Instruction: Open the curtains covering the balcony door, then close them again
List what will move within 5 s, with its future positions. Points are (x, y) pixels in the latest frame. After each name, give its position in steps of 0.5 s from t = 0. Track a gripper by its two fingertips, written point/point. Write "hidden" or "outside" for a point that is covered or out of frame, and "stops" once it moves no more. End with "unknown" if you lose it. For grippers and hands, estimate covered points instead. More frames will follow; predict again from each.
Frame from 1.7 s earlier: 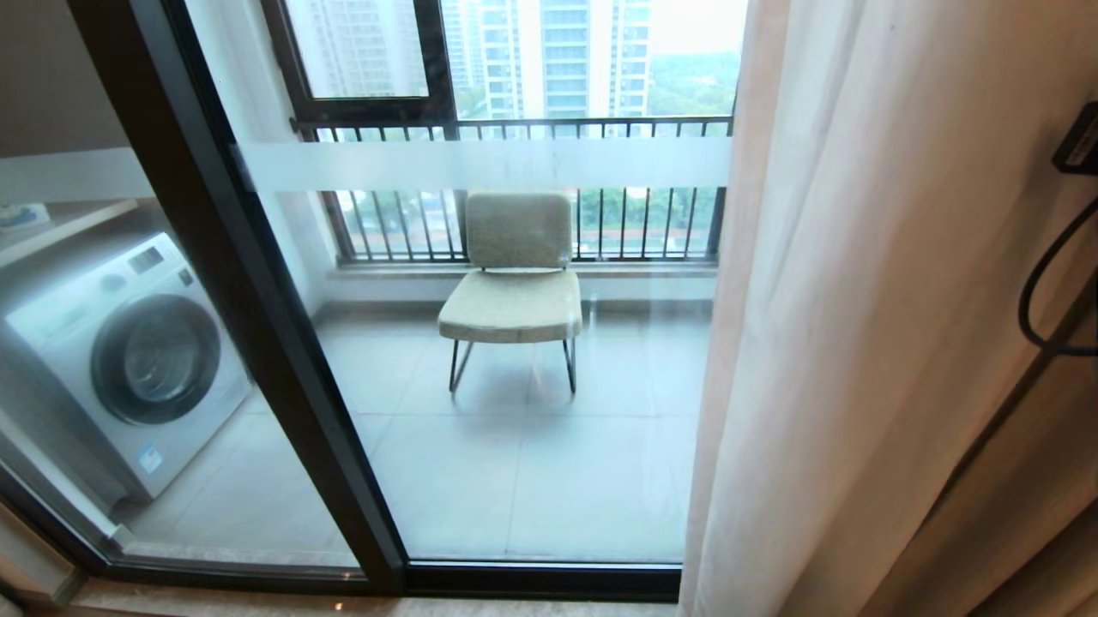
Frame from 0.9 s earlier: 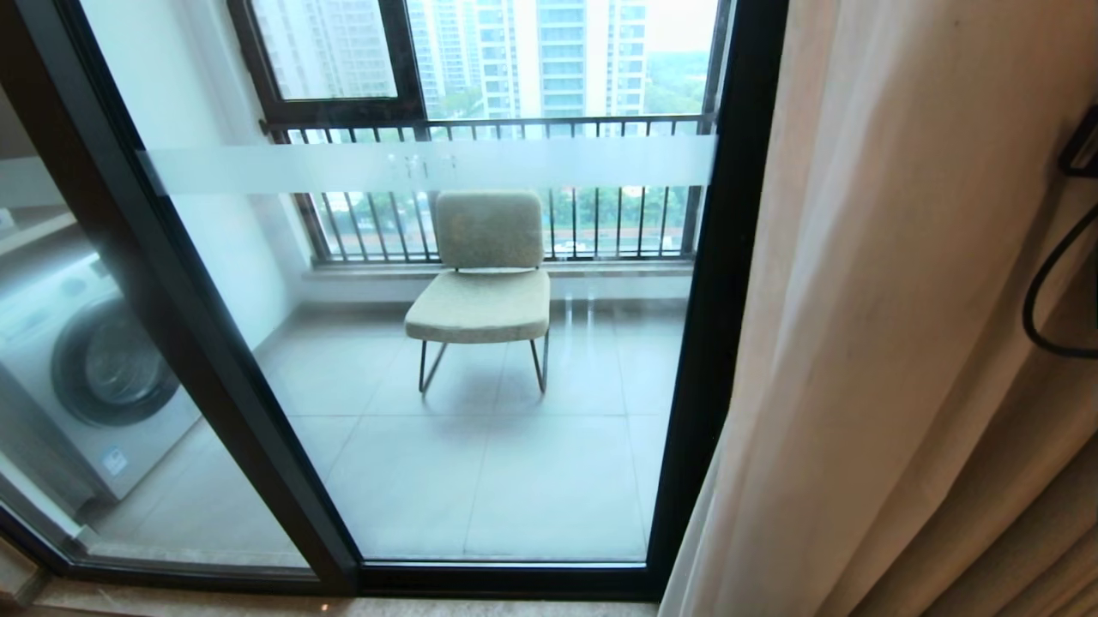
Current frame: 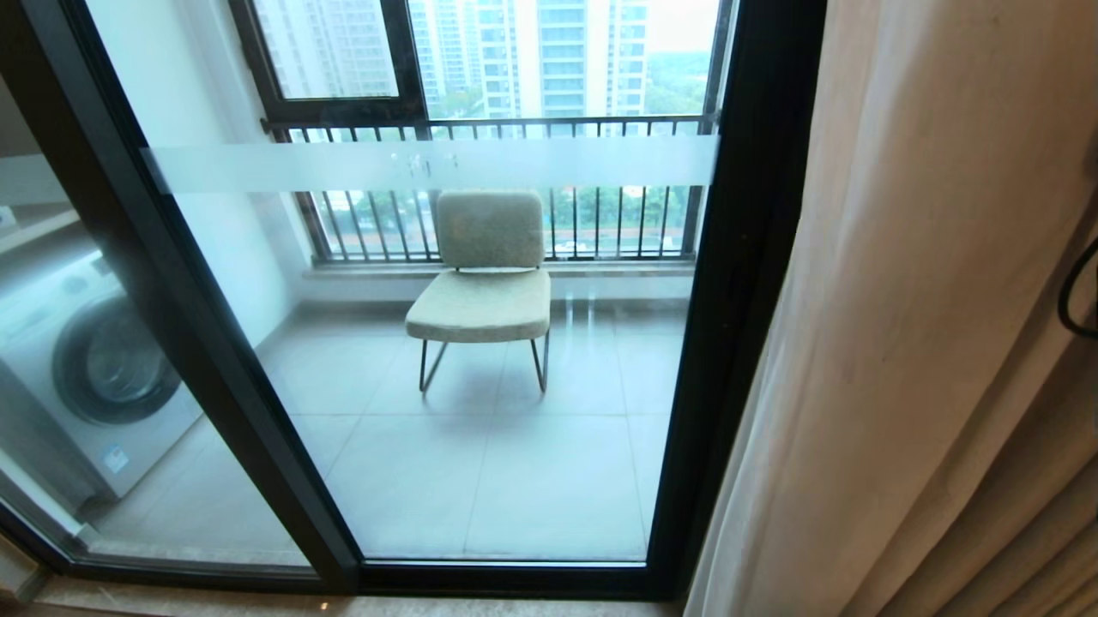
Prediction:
sheer white curtain: (899, 291) (930, 315) (970, 355) (989, 374) (974, 356) (939, 319) (918, 306) (920, 310) stops

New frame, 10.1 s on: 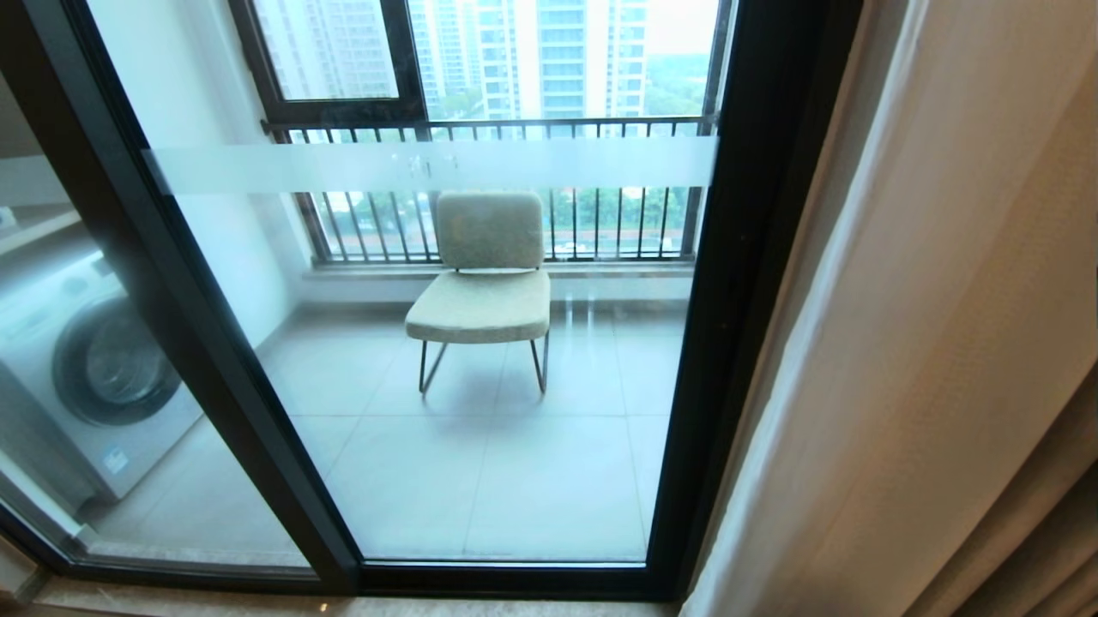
sheer white curtain: (921, 317) (921, 317) (921, 317) (921, 317) (921, 317) (910, 312) (894, 312) (883, 313) stops
right gripper: outside outside outside outside outside outside outside (943, 6)/(959, 0) (931, 7)/(945, 2) (918, 8)/(931, 3) (910, 14)/(921, 9)

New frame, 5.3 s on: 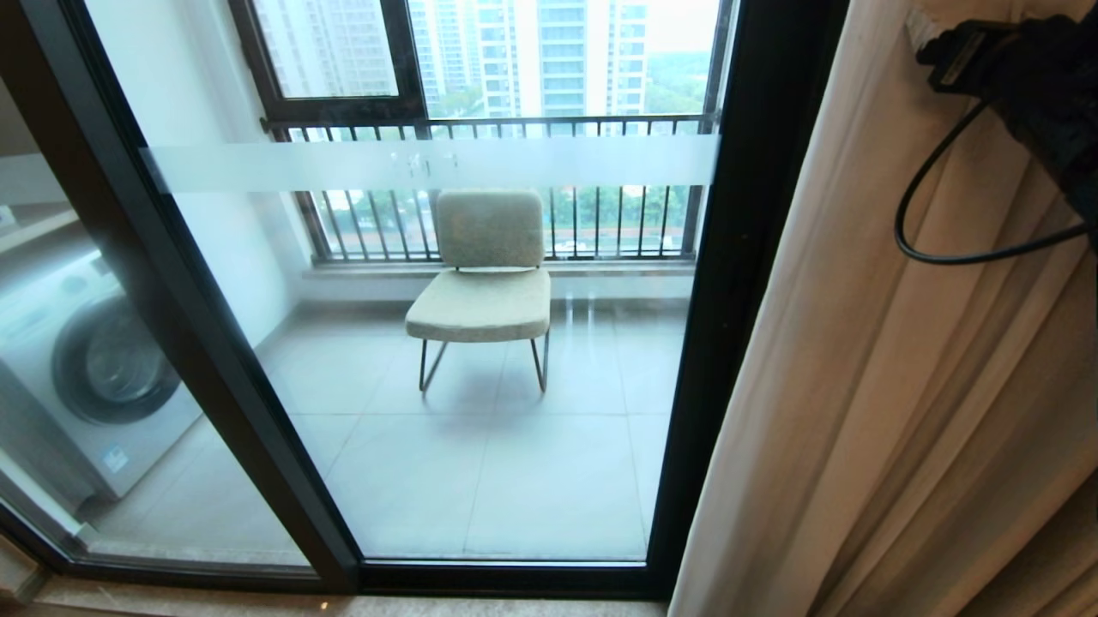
sheer white curtain: (892, 320) (894, 323) (895, 325) (902, 326) (910, 326) (912, 326) (907, 326) (902, 326) (916, 333) (942, 348) (947, 358)
right gripper: (908, 19)/(918, 14) (911, 20)/(921, 15) (914, 22)/(924, 17) (935, 25)/(946, 20) (960, 28)/(970, 22) (967, 33)/(977, 28) (961, 36)/(971, 31) (960, 38)/(971, 33) (953, 38)/(963, 33) (966, 31)/(976, 26) (965, 28)/(976, 23)

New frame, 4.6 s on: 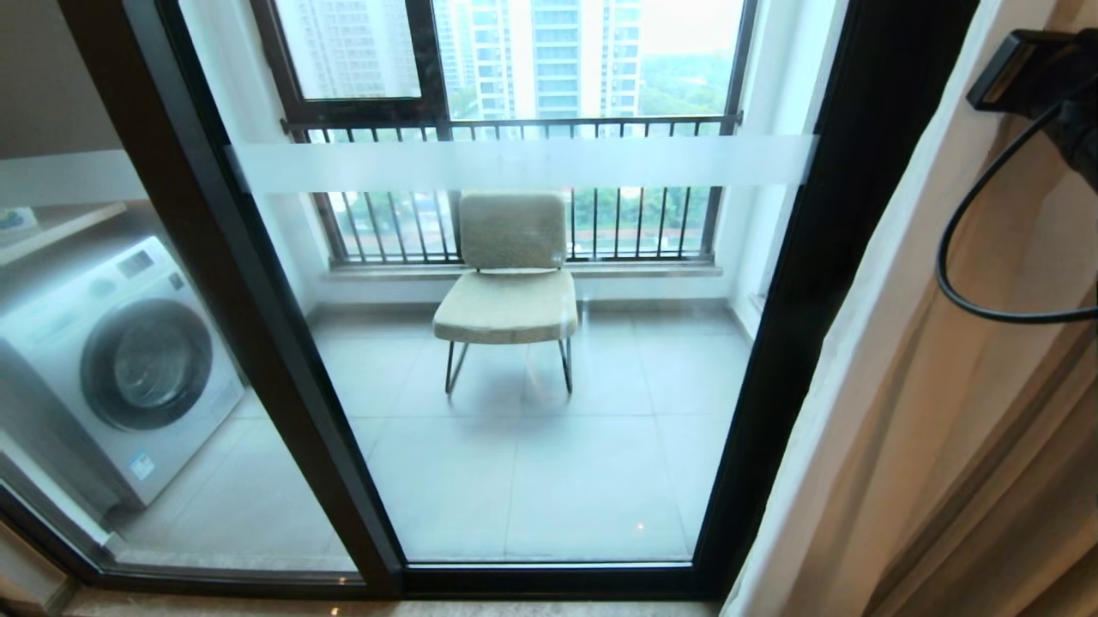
sheer white curtain: (947, 351) (947, 359) (947, 367) (941, 364) (935, 359) (935, 357) (932, 355) (925, 352) (922, 351) stops
right gripper: (969, 29)/(980, 24) (964, 28)/(975, 23) (960, 27)/(970, 22) (953, 31)/(964, 26) (949, 34)/(959, 29) (942, 35)/(952, 30) (930, 39)/(940, 34) (919, 45)/(930, 40) (914, 48)/(925, 43) stops

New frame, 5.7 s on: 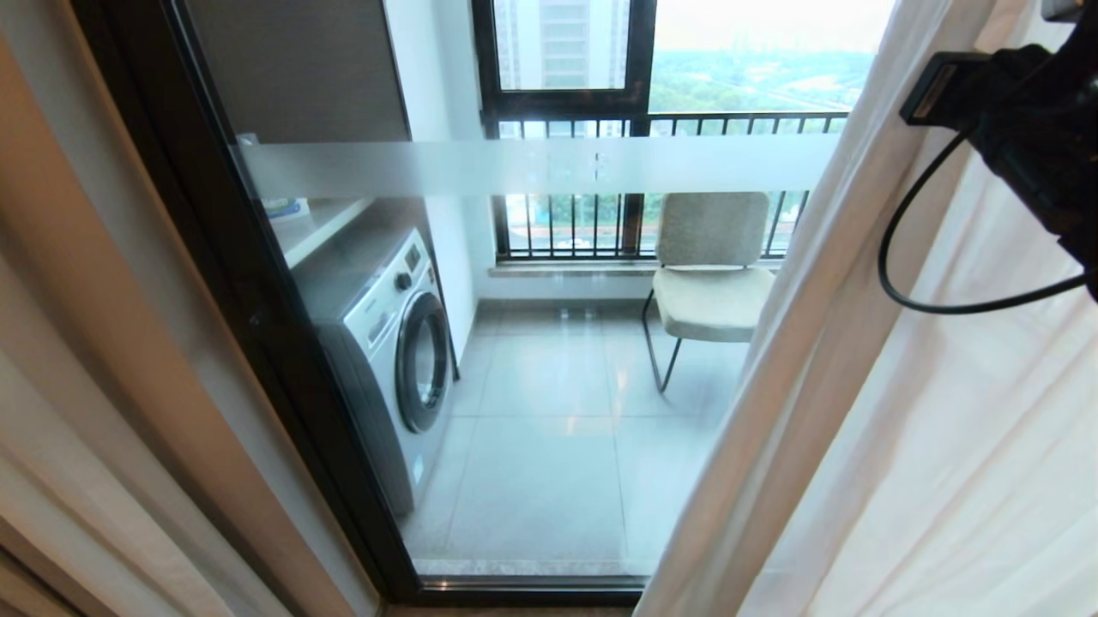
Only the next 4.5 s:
sheer white curtain: (911, 350) (897, 332) (866, 317) (828, 313) (836, 317) (855, 322) (874, 326) (894, 328) (911, 331) (908, 331)
right gripper: (901, 46)/(911, 41) (836, 30)/(847, 24) (743, 36)/(753, 31) (670, 66)/(682, 61) (702, 75)/(714, 70) (760, 80)/(772, 75) (797, 83)/(823, 75) (805, 86)/(864, 70) (841, 99)/(938, 76) (937, 142)/(1060, 115)

